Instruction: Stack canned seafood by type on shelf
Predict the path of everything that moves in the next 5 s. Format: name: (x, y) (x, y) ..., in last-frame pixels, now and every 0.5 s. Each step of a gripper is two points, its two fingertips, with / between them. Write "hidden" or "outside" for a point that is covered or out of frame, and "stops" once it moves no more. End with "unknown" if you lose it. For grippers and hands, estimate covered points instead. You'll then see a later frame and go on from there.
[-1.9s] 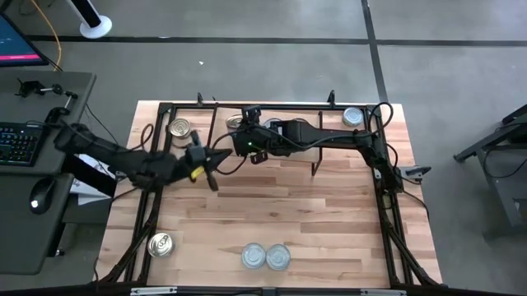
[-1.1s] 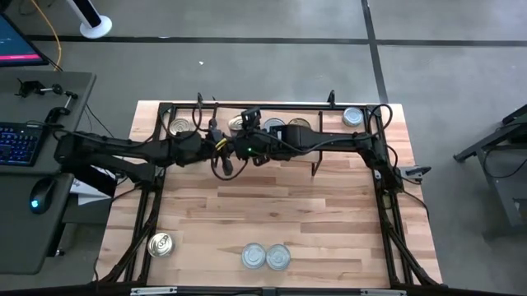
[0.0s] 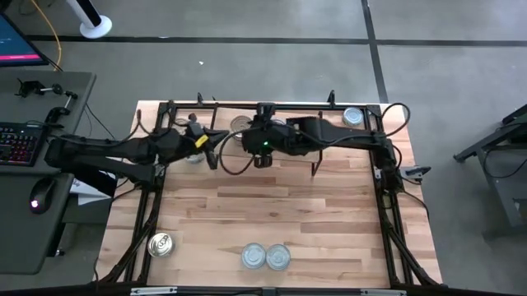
wooden shelf with black handles: (266, 136) (266, 136) (266, 136) (266, 136) (266, 136) (266, 136) (266, 136) (266, 136) (266, 136) (261, 142) (252, 153)
silver pull-tab can: (242, 131) (242, 131) (242, 131) (242, 131) (242, 131) (242, 131) (242, 131) (242, 131) (242, 131) (238, 134) (228, 140)
blue-grey lidded can: (275, 131) (275, 131) (275, 131) (275, 131) (275, 131) (275, 131) (275, 131) (275, 131) (275, 131) (270, 137) (260, 150)
gold lidded can: hidden (299, 132) (299, 132) (299, 132) (299, 132) (299, 132) (299, 132) (299, 132) (299, 134) (292, 144) (278, 162)
robot's left gripper: (230, 132)/(230, 132) (231, 166)/(231, 166) (231, 187)/(231, 187) (244, 191)/(244, 191) (258, 184)/(258, 184) (222, 129)/(222, 129) (214, 138)/(214, 138) (211, 136)/(211, 136) (220, 135)/(220, 135) (239, 155)/(239, 155) (215, 135)/(215, 135)
robot's right gripper: (247, 138)/(248, 125) (273, 153)/(274, 139) (290, 142)/(294, 129) (305, 136)/(311, 125) (304, 100)/(309, 94) (267, 96)/(268, 95) (250, 98)/(255, 97) (289, 100)/(293, 97) (304, 113)/(305, 112) (301, 127)/(301, 127) (279, 146)/(279, 146)

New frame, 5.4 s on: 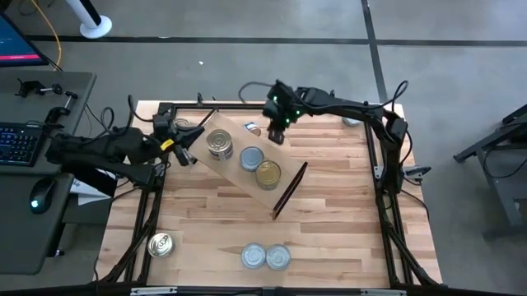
robot's right gripper: (267, 131)/(267, 131) (247, 126)/(251, 121) (249, 128)/(254, 122) (253, 129)/(253, 119) (254, 135)/(251, 124) (252, 135)/(249, 124) (254, 126)/(254, 125) (259, 116)/(259, 116) (243, 120)/(243, 120) (237, 128)/(237, 128) (234, 126)/(234, 126)

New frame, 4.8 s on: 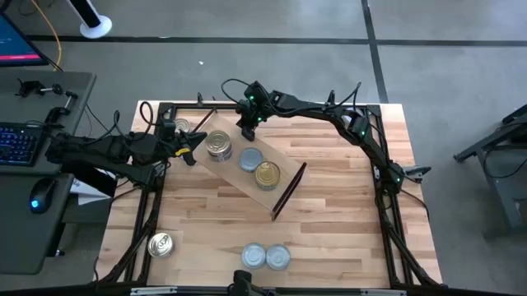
blue-labelled seafood can: hidden hidden hidden hidden (266, 113) (270, 119) (276, 136) (277, 142) (277, 141) (277, 138) (277, 133)
robot's right gripper: (234, 129)/(234, 129) (238, 119)/(238, 119) (250, 121)/(250, 121) (249, 108)/(249, 108) (254, 99)/(254, 99) (262, 105)/(262, 105) (278, 120)/(278, 120) (288, 123)/(288, 123) (295, 124)/(296, 123) (277, 121)/(274, 112) (275, 117)/(281, 110)

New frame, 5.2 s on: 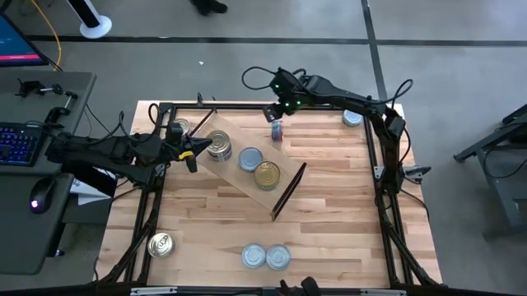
blue-labelled seafood can: (277, 131) (277, 131) (277, 131) (277, 132) (277, 132) (278, 132) (280, 132) (277, 120) (239, 130) (224, 135) (221, 136)
robot's left gripper: (212, 140)/(212, 140) (218, 136)/(218, 136) (216, 114)/(216, 114) (218, 114)/(218, 114) (218, 114)/(218, 114) (218, 114)/(218, 114) (218, 114)/(218, 114) (218, 113)/(218, 113) (190, 87)/(190, 87) (192, 111)/(192, 111) (188, 118)/(188, 118)
robot's right gripper: (273, 114)/(281, 110) (272, 112)/(280, 108) (269, 117)/(285, 115) (269, 125)/(285, 124) (268, 129)/(284, 128) (266, 130)/(281, 127) (272, 132)/(281, 130) (271, 117)/(278, 113) (242, 133)/(240, 122) (228, 142)/(225, 133) (223, 143)/(220, 134)

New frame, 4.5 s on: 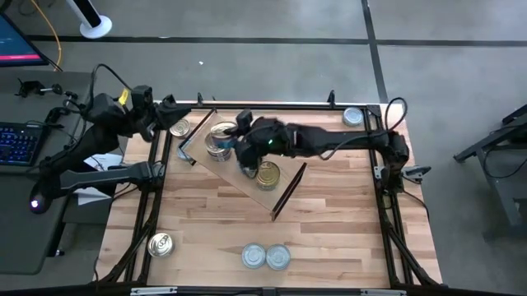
robot's left gripper: (192, 109)/(192, 109) (188, 118)/(188, 118) (213, 120)/(213, 120) (217, 124)/(217, 124) (220, 143)/(220, 143) (219, 139)/(219, 139) (212, 134)/(212, 134) (212, 135)/(212, 135) (206, 131)/(206, 131) (210, 144)/(210, 144) (216, 146)/(216, 146)
robot's right gripper: (227, 141)/(225, 132) (224, 142)/(221, 134) (218, 147)/(216, 135) (223, 146)/(222, 131) (219, 150)/(219, 134) (221, 148)/(221, 132) (217, 152)/(218, 136) (219, 147)/(221, 130) (248, 150)/(252, 135) (262, 229)/(262, 228) (260, 232)/(260, 232)

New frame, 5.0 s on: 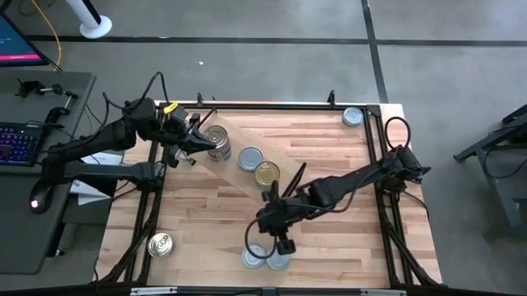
blue-labelled seafood can: (216, 138) (216, 138) (216, 138) (221, 136) (226, 134) (227, 134) (228, 134) (233, 133) (246, 135) (251, 135) (251, 135)
wooden shelf with black handles: (244, 162) (244, 162) (244, 162) (249, 157) (253, 152) (254, 150) (254, 150) (260, 148) (273, 146) stops
silver pull-tab can: (218, 146) (218, 146) (218, 146) (223, 144) (229, 143) (230, 143) (230, 143) (235, 142) (247, 144) (251, 144) (252, 144)
blue-grey lidded can: (250, 160) (250, 160) (250, 160) (256, 154) (262, 148) (263, 147) (263, 147) (268, 145) (279, 141) stops
gold lidded can: (267, 176) (267, 176) (267, 176) (275, 168) (283, 159) (284, 158) (284, 158) (290, 153) (304, 147) (308, 146) (309, 146)
robot's left gripper: (216, 146)/(216, 146) (221, 141)/(221, 141) (224, 134)/(224, 134) (219, 131)/(219, 131) (220, 133)/(220, 133) (221, 135)/(221, 135) (227, 137)/(227, 137) (231, 136)/(231, 136) (219, 143)/(219, 143) (215, 156)/(215, 156) (201, 158)/(201, 158)
robot's right gripper: (260, 232)/(260, 232) (272, 231)/(272, 231) (264, 220)/(264, 220) (276, 213)/(276, 213) (290, 184)/(290, 184) (289, 185)/(289, 185) (291, 191)/(291, 191) (303, 185)/(303, 185) (322, 176)/(322, 176) (317, 170)/(317, 170) (299, 164)/(299, 164)

